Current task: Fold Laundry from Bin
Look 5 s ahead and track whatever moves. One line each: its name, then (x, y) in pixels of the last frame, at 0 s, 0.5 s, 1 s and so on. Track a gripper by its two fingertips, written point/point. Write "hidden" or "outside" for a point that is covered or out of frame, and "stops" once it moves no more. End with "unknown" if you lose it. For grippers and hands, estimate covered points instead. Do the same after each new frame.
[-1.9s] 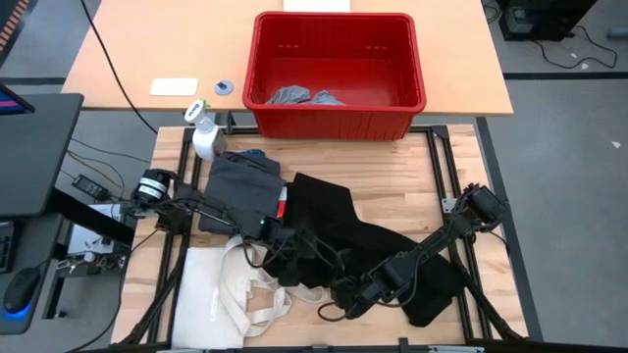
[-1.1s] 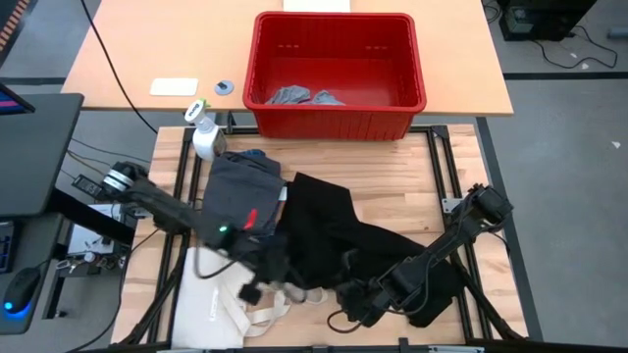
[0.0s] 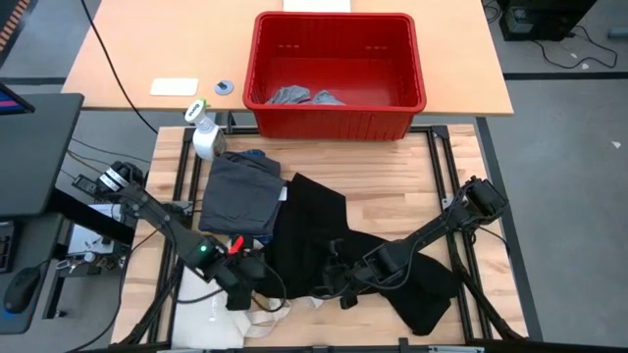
black pants: (349, 255) (348, 255) (346, 257) (346, 257) (347, 257) (341, 264) (332, 272) (329, 275) (336, 255) (343, 247) (343, 247)
robot's left gripper: (258, 269)/(258, 283) (261, 269)/(260, 282) (241, 316)/(235, 329) (256, 279)/(255, 293) (259, 277)/(259, 290) (268, 287)/(268, 288) (246, 287)/(246, 288) (247, 276)/(245, 291) (259, 271)/(257, 286) (273, 265)/(271, 280) (286, 293)/(281, 308)
robot's right gripper: (323, 281)/(321, 270) (324, 285)/(322, 275) (325, 289)/(323, 278) (324, 289)/(322, 278) (323, 288)/(321, 277) (324, 289)/(322, 279) (331, 284)/(330, 274) (376, 310)/(376, 301) (414, 259)/(414, 254) (407, 259)/(408, 255) (360, 284)/(362, 279)

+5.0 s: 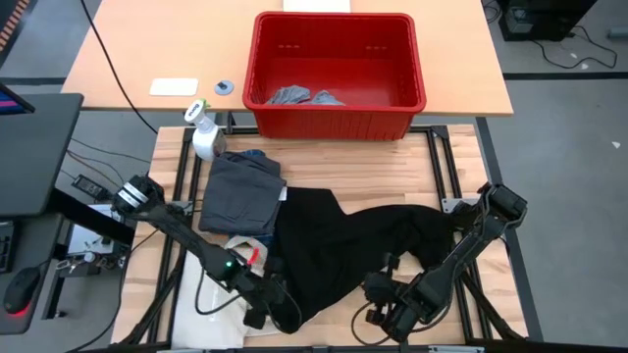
black pants: (343, 247) (343, 247) (343, 247) (340, 256) (335, 265) stops
robot's left gripper: (286, 293)/(281, 308) (294, 294)/(291, 307) (300, 303)/(299, 307) (273, 335)/(272, 336) (272, 335)/(267, 341) (265, 315)/(252, 333) (270, 301)/(257, 316) (271, 300)/(265, 306) (271, 309)/(270, 310) (259, 291)/(259, 292) (266, 283)/(264, 287)
robot's right gripper: (360, 284)/(362, 279) (352, 285)/(353, 280) (351, 282)/(353, 277) (354, 286)/(355, 281) (361, 283)/(363, 278) (362, 276)/(364, 272) (347, 264)/(350, 260) (346, 267)/(348, 262) (345, 274)/(347, 269) stops

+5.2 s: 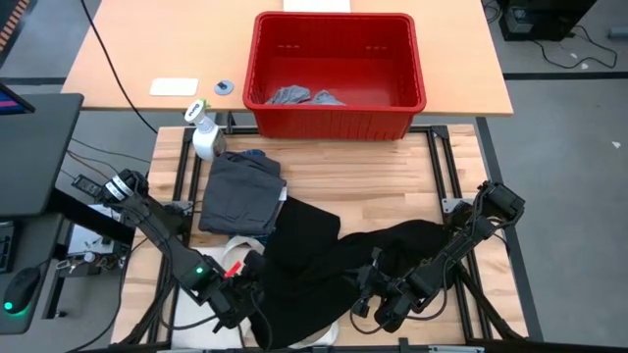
robot's left gripper: (265, 284)/(259, 295) (250, 293)/(247, 310) (255, 289)/(256, 303) (250, 301)/(249, 303) (232, 280)/(231, 281) (248, 290)/(245, 295) (224, 312)/(216, 331) (271, 294)/(265, 309) (273, 289)/(268, 301) (276, 282)/(273, 294) (277, 280)/(274, 293)
robot's right gripper: (343, 275)/(344, 270) (339, 266)/(340, 261) (334, 257)/(336, 252) (334, 258)/(336, 253) (334, 264)/(335, 259) (342, 267)/(344, 262) (346, 269)/(347, 265) (322, 260)/(324, 255) (286, 260)/(287, 251) (278, 269)/(283, 250) (283, 261)/(288, 247)

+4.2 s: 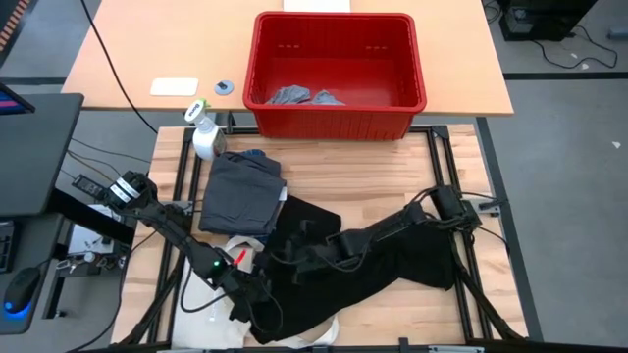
robot's left gripper: (276, 285)/(270, 298) (277, 280)/(274, 293) (277, 280)/(274, 294) (277, 281)/(274, 294) (282, 289)/(278, 303) (285, 282)/(283, 295) (269, 305)/(264, 319) (268, 292)/(265, 305) stops
robot's right gripper: (282, 259)/(285, 244) (280, 268)/(285, 250) (283, 261)/(287, 250) (290, 247)/(290, 246) (321, 221)/(321, 221) (334, 213)/(335, 211) (326, 221)/(331, 212) (304, 222)/(306, 213) (308, 236)/(309, 227) (313, 239)/(312, 232) (323, 225)/(323, 219)

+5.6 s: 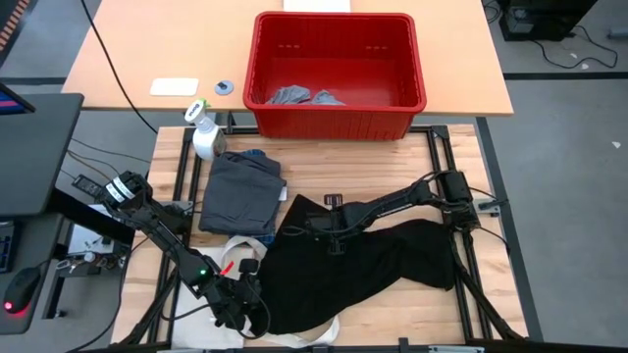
robot's left gripper: (266, 292)/(263, 305) (269, 296)/(265, 310) (273, 290)/(270, 304) (273, 286)/(270, 299) (280, 270)/(280, 283) (284, 266)/(284, 280) (286, 288)/(283, 301) stops
robot's right gripper: (328, 224)/(328, 224) (321, 238)/(321, 237) (296, 249)/(296, 239) (300, 269)/(300, 269) (313, 270)/(312, 268) (320, 272)/(316, 267) (312, 260)/(310, 254) (303, 238)/(301, 225) (304, 229)/(303, 218) (305, 222)/(305, 220) (304, 217)/(304, 217)

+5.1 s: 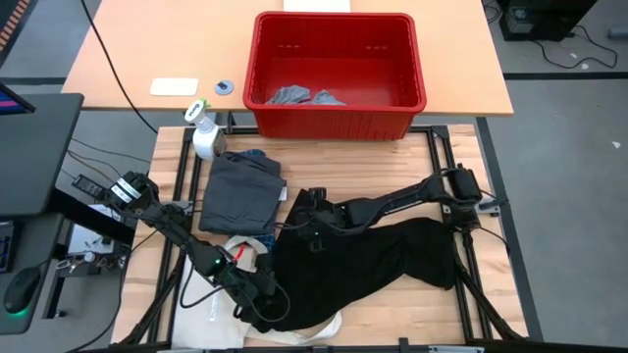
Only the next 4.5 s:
robot's right gripper: (301, 216)/(301, 216) (301, 222)/(302, 213) (300, 217)/(302, 207) (300, 220)/(302, 209) (304, 217)/(304, 214) (303, 215)/(303, 215) (301, 199)/(301, 199) (291, 207)/(292, 201) (300, 222)/(302, 206) (298, 214)/(299, 213)

